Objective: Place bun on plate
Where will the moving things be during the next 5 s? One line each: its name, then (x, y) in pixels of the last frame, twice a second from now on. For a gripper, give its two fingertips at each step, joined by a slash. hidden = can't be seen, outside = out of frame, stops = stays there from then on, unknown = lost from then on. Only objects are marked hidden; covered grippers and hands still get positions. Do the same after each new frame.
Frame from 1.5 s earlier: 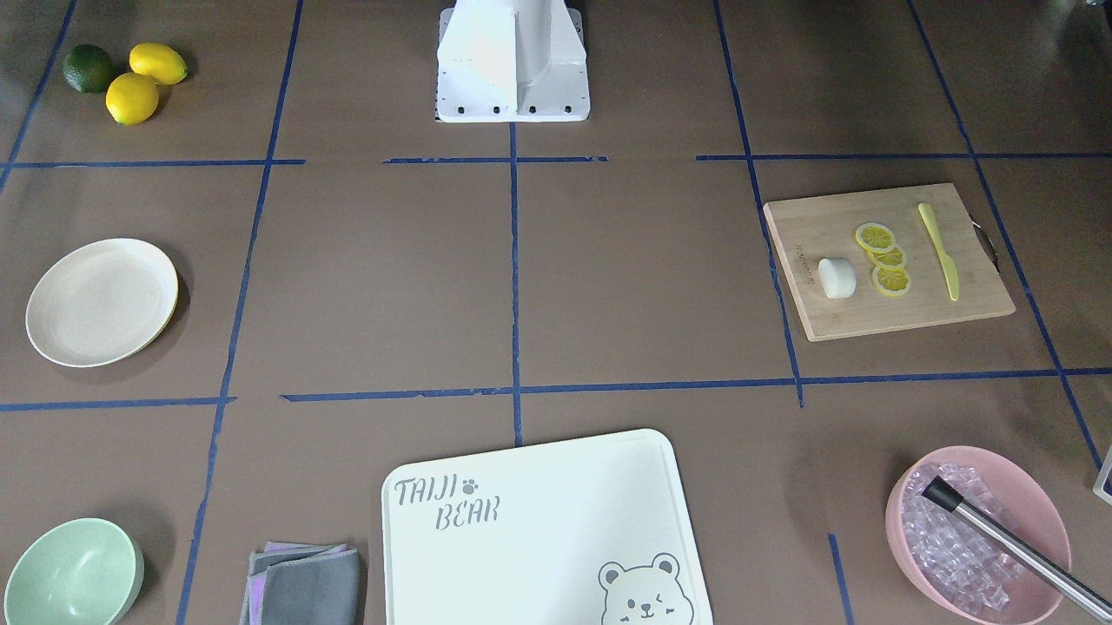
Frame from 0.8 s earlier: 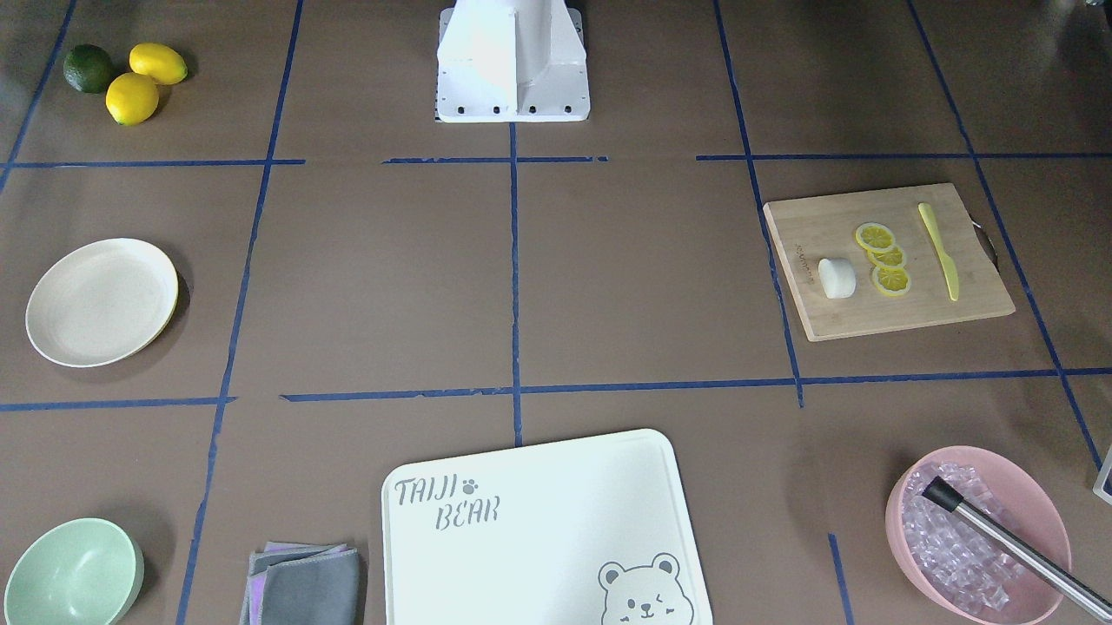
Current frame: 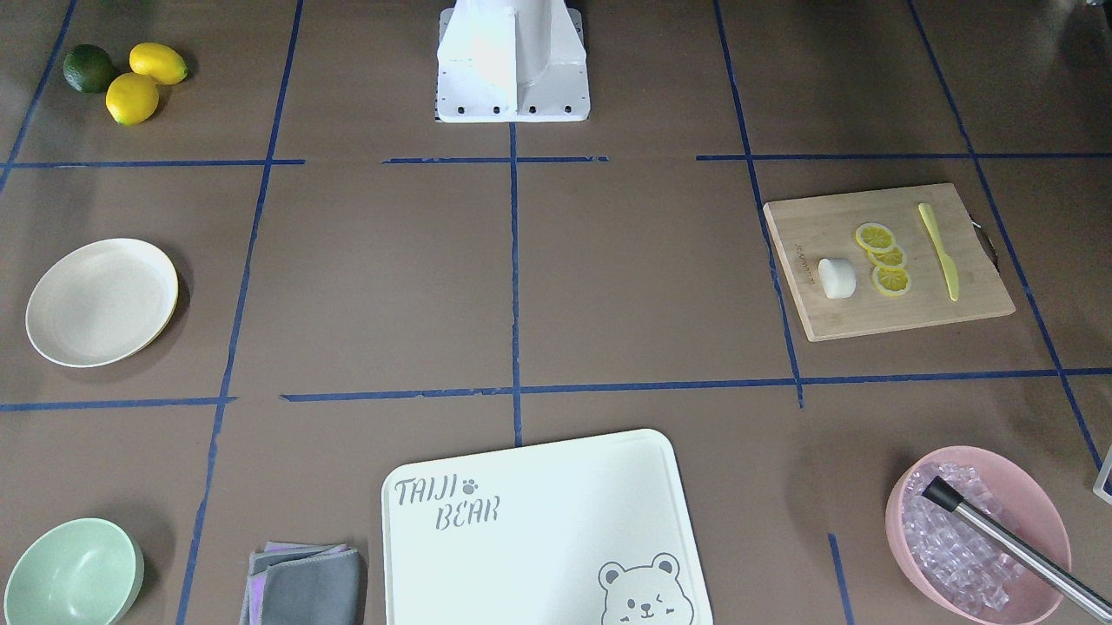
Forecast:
round white plate: (103, 302) (103, 302) (103, 302) (104, 303) (106, 305) (107, 307) (142, 309) (199, 312) (367, 324) (492, 303) (512, 296)
robot's right gripper: outside outside (35, 307)/outside (59, 307)/(3, 309) (67, 307)/(18, 308) (57, 307)/(39, 308) (66, 299)/(63, 299) (136, 303)/(134, 303) (301, 312)/(299, 312) (439, 287)/(437, 287) (456, 277)/(453, 277)

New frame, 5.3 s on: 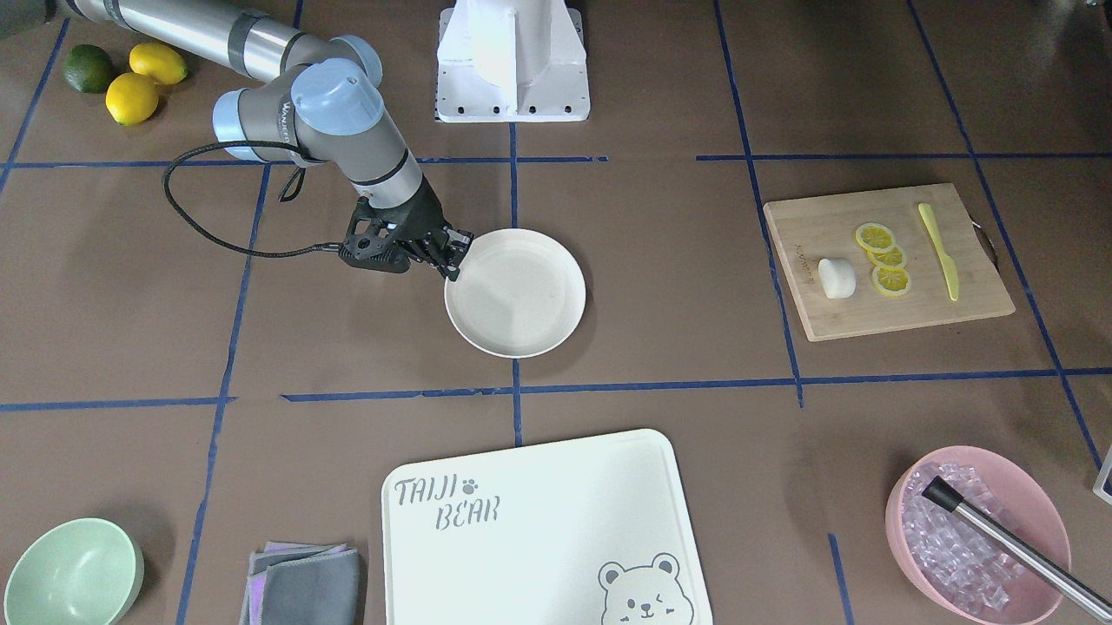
small white bun: (837, 278) (837, 278) (837, 278) (837, 278) (837, 278) (837, 278) (837, 278) (837, 278) (804, 268) (761, 257) (656, 261)
robot's left gripper: outside outside outside/(1087, 230) (1011, 214)/(947, 213) (899, 232)/(840, 237) (873, 270)/(819, 274) (858, 272)/(805, 276) (846, 274)/(812, 276) (838, 276)/(823, 277) (801, 257)/(786, 258) (648, 247)/(632, 249)
robot's right gripper: (455, 276)/(453, 276) (470, 277)/(432, 272) (455, 280)/(399, 273) (403, 288)/(340, 281) (312, 293)/(238, 291) (229, 275)/(149, 278) (143, 271)/(59, 278) (116, 272)/(30, 279) (98, 273)/(11, 280) outside outside

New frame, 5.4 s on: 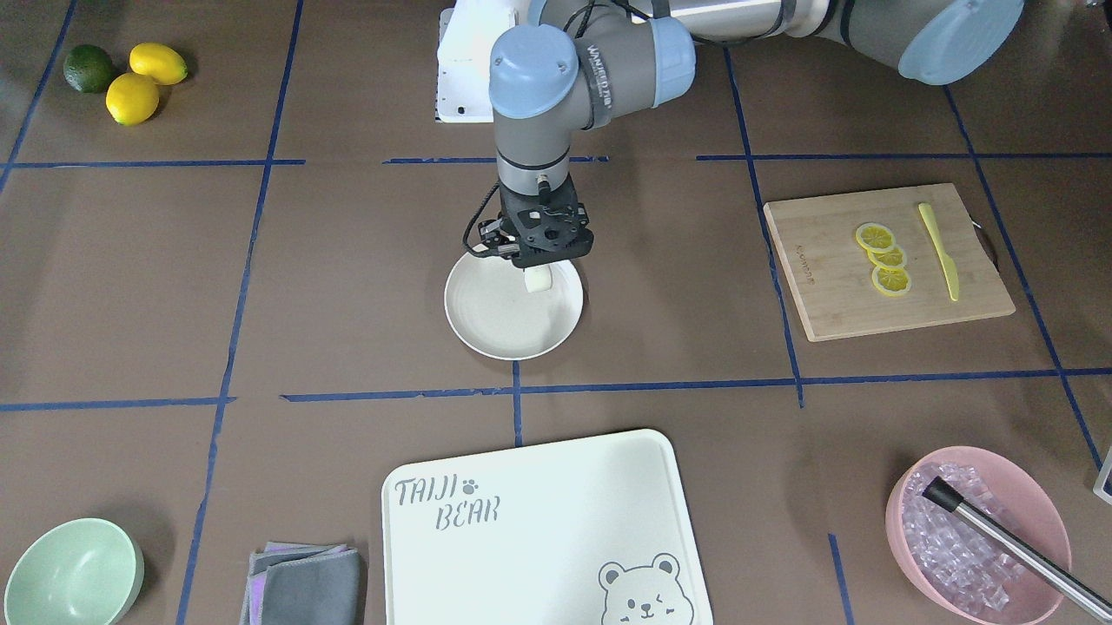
small white bun: (537, 273) (513, 291) stops
robot's left gripper: (540, 265)/(525, 268) (515, 285)/(500, 287) (518, 290)/(499, 294) (530, 288)/(490, 294) (560, 278)/(498, 287) (705, 246)/(636, 250) (901, 240)/(826, 236) (1110, 223)/(1033, 215) outside outside outside

